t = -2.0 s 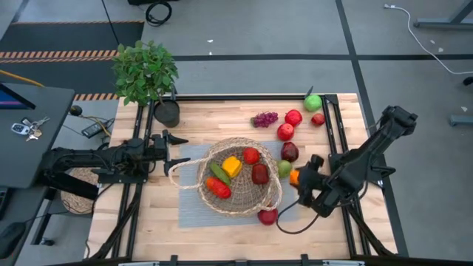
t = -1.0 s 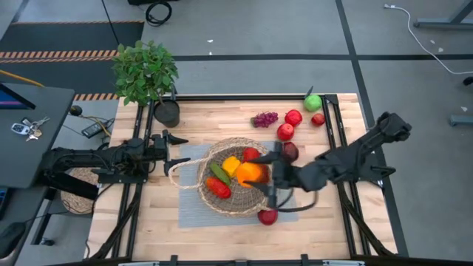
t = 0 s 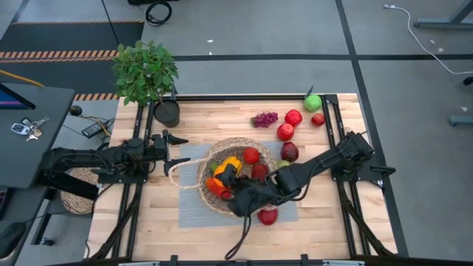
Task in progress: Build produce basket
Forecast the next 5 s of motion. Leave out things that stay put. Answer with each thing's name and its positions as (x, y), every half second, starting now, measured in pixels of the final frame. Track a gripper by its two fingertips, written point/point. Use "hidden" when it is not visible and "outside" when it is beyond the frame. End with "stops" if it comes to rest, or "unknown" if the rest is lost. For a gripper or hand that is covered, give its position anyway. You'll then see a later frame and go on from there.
orange bell pepper: (225, 177) (225, 171) (224, 176) (224, 177) (225, 176) (226, 175) (237, 179) (246, 189) (243, 197) stops
robot's right gripper: (225, 185)/(216, 177) (227, 178)/(216, 177) (224, 186)/(215, 180) (221, 189)/(213, 176) (224, 185)/(223, 169) (222, 184)/(226, 171) (222, 184)/(225, 168) (223, 193)/(223, 174) (246, 244)/(239, 219) (264, 253)/(261, 229) (269, 240)/(271, 220)

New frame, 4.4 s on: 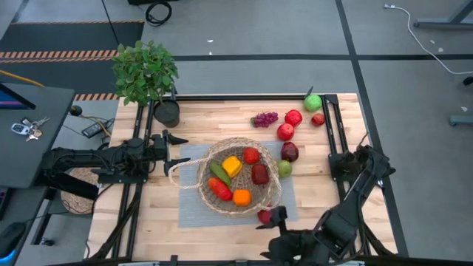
red pomegranate: (268, 215) (268, 215) (268, 215) (268, 215) (266, 214) (278, 205) (291, 195) (292, 190) (289, 149) (246, 162) (230, 160)
robot's right gripper: (261, 254)/(257, 229) (269, 245)/(269, 223) (269, 228)/(273, 207) (268, 225)/(272, 205) (267, 223)/(270, 205) (274, 221)/(277, 202) (287, 210)/(292, 191) (295, 208)/(299, 187) (287, 161)/(297, 142) (247, 175)/(251, 152) (235, 174)/(235, 151)

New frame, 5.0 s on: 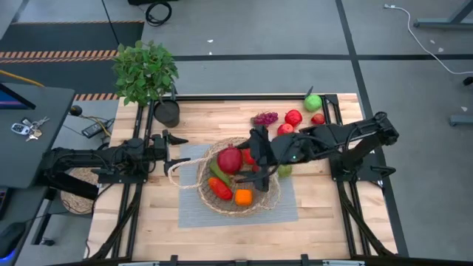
red pomegranate: (230, 160) (229, 167) (228, 174) (227, 180) (228, 180) (231, 180) (240, 180) stops
robot's right gripper: (235, 174)/(235, 151) (233, 182)/(229, 160) (235, 179)/(224, 164) (237, 187)/(223, 174) (235, 192)/(221, 181) (234, 187)/(223, 170) (232, 169)/(225, 149) (240, 137)/(247, 115) (270, 124)/(281, 107) (286, 139)/(298, 125) (284, 151)/(296, 138)

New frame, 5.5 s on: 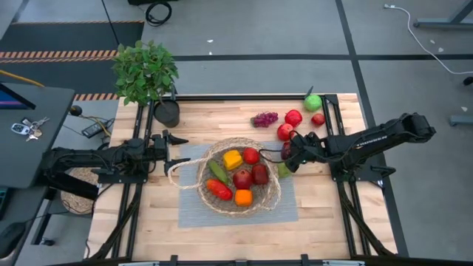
dark red apple: (290, 152) (287, 147) (283, 143) (279, 138) (271, 138) (263, 148) (254, 159) (249, 164) (243, 168) (237, 164) (232, 163)
robot's right gripper: (285, 156)/(295, 144) (285, 156)/(295, 144) (283, 153)/(291, 143) (274, 138)/(282, 126) (278, 146)/(280, 129) (272, 160)/(274, 139) (255, 172)/(261, 157) (250, 180)/(253, 173) (248, 178)/(249, 171) (240, 175)/(243, 160) (232, 174)/(235, 157)

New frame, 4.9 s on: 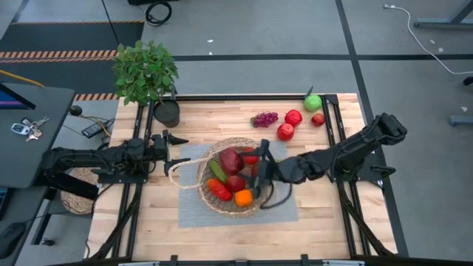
dark red apple: (231, 161) (232, 168) (233, 176) (233, 186) (229, 195) (225, 202) stops
robot's right gripper: (233, 173)/(237, 154) (230, 179)/(231, 167) (233, 179)/(235, 167) (236, 194)/(235, 178) (234, 190)/(233, 172) (235, 151)/(241, 131) (281, 123)/(295, 111) (286, 134)/(299, 125) (284, 156)/(294, 146) (283, 171)/(290, 155) (279, 175)/(286, 159)

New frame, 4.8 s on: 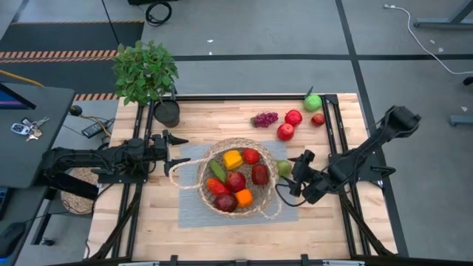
green pear: (282, 168) (280, 166) (279, 165) (281, 165) (282, 165) (283, 164) (283, 163) (281, 161) (280, 156) (284, 136) (282, 131)
robot's right gripper: (281, 176)/(288, 159) (277, 173)/(285, 158) (278, 172)/(284, 158) (281, 171)/(285, 160) (281, 178)/(284, 162) (277, 177)/(280, 158) (277, 171)/(283, 154) (276, 168)/(282, 153) (272, 166)/(279, 151) (275, 140)/(288, 125) (279, 136)/(284, 118)

